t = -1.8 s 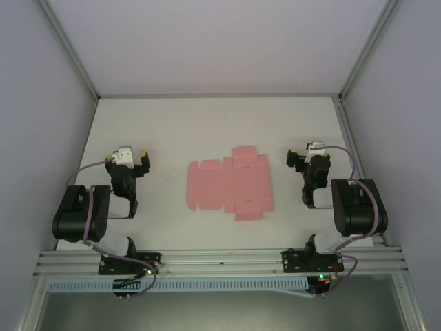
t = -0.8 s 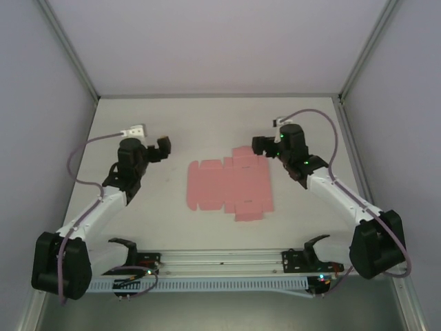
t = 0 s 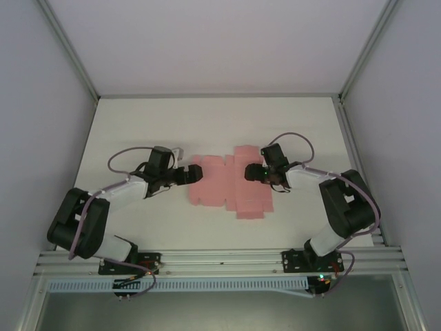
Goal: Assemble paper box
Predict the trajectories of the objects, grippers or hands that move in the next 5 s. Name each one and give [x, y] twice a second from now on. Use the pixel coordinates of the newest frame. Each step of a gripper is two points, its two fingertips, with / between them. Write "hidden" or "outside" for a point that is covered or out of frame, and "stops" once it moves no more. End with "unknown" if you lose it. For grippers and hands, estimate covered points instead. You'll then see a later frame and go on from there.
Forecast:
pink paper box: [233, 181] [232, 178] [231, 164] [229, 142] [228, 137] [224, 147] [213, 170] [210, 185] [212, 195] [212, 198] [212, 191]
robot's left gripper: [183, 174]/[202, 171] [196, 179]/[206, 176] [204, 162]/[204, 162] [193, 144]/[193, 144] [191, 144]/[191, 144] [182, 143]/[188, 145] [160, 170]/[182, 166] [157, 155]/[181, 151] [187, 126]/[206, 142] [203, 144]/[208, 159] [205, 150]/[205, 150]
robot's right gripper: [248, 173]/[263, 175] [247, 170]/[262, 173] [254, 161]/[273, 163] [265, 152]/[278, 153] [264, 147]/[267, 146] [265, 149]/[265, 149] [246, 174]/[246, 174] [236, 162]/[236, 162] [231, 166]/[231, 166] [230, 166]/[230, 166] [231, 163]/[231, 163]

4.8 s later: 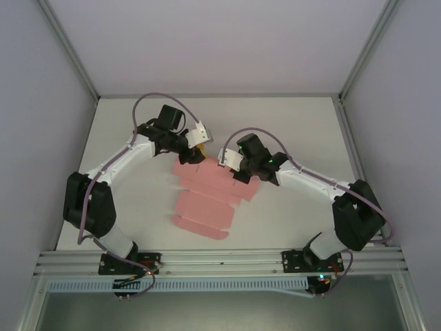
pink paper box: [212, 195] [212, 184] [212, 182] [208, 181] [209, 184] [210, 184] [208, 182] [205, 174] stops
robot's left gripper: [204, 148]/[206, 155] [206, 143]/[207, 144] [182, 129]/[200, 143] [171, 132]/[191, 143] [158, 117]/[182, 127] [177, 124]/[198, 137] [185, 129]/[207, 142] [180, 134]/[206, 137] [147, 135]/[172, 133] [161, 153]/[180, 154] [174, 155]/[182, 155]
robot's right gripper: [231, 165]/[231, 165] [231, 157]/[231, 157] [232, 158]/[232, 158] [228, 161]/[228, 161] [231, 160]/[231, 160] [231, 160]/[231, 159] [231, 161]/[231, 161] [227, 160]/[227, 159] [231, 156]/[231, 156] [232, 151]/[232, 151] [229, 151]/[229, 151]

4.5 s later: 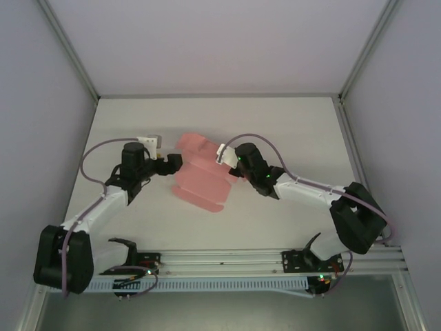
pink paper box: [205, 172] [203, 172] [203, 172] [207, 174] [211, 177] [213, 178] [215, 181] [215, 184] [214, 176] stops
robot's left gripper: [161, 153]/[180, 154] [174, 155]/[182, 155] [180, 152]/[180, 152] [200, 157]/[200, 157] [203, 159]/[205, 160] [163, 149]/[188, 150] [143, 154]/[167, 149] [145, 160]/[167, 154] [143, 158]/[165, 151] [144, 160]/[165, 153] [155, 149]/[174, 144]
robot's right gripper: [232, 151]/[232, 151] [229, 152]/[229, 151] [229, 152]/[229, 152] [230, 153]/[230, 153] [231, 154]/[232, 154] [231, 150]/[231, 150] [226, 156]/[226, 155] [225, 160]/[225, 159] [223, 152]/[223, 152] stops

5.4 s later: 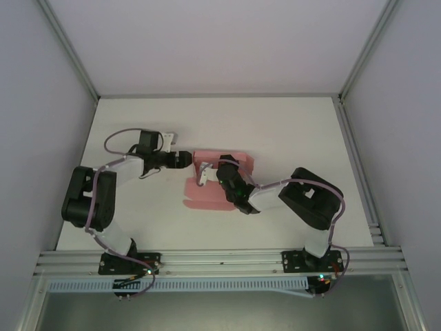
robot's left gripper: [176, 156]/[191, 156] [165, 154]/[181, 154] [177, 155]/[192, 157] [156, 156]/[178, 154] [169, 166]/[185, 167] [192, 160]/[192, 160] [198, 160]/[198, 160] [179, 162]/[192, 157] [147, 162]/[168, 153] [180, 160]/[197, 161] [184, 170]/[196, 173]

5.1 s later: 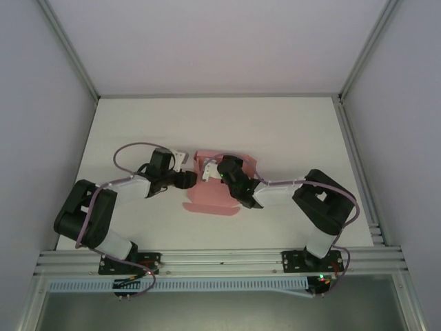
pink paper box: [219, 182] [219, 183] [216, 185] [215, 186] [214, 186] [214, 187] [210, 186] [208, 180] [207, 175] [205, 169] [205, 169]
robot's left gripper: [185, 172]/[196, 175] [193, 166]/[204, 170] [198, 162]/[201, 163] [197, 161]/[198, 161] [188, 165]/[196, 165] [196, 167]/[196, 167] [192, 165]/[192, 165] [181, 151]/[182, 151] [179, 149]/[179, 149] [180, 149]/[180, 149] [184, 150]/[184, 150]
robot's right gripper: [225, 156]/[225, 156] [225, 158]/[225, 158] [224, 161]/[224, 161] [224, 161]/[224, 161] [223, 162]/[223, 162] [224, 162]/[224, 162] [226, 165]/[228, 157] [236, 138]/[262, 121] [228, 138]/[252, 123] [219, 141]/[240, 129] [235, 137]/[258, 132]

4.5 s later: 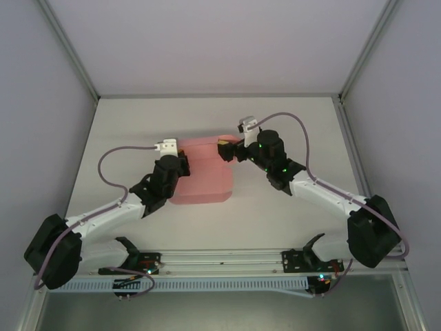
robot's right gripper: [219, 141]/[240, 130] [235, 137]/[258, 132] [244, 164]/[267, 158] [238, 156]/[262, 149] [229, 155]/[251, 144] [219, 159]/[242, 148] [232, 156]/[257, 143] [228, 151]/[244, 140] [224, 152]/[224, 152] [204, 164]/[214, 153] [223, 150]/[243, 134]

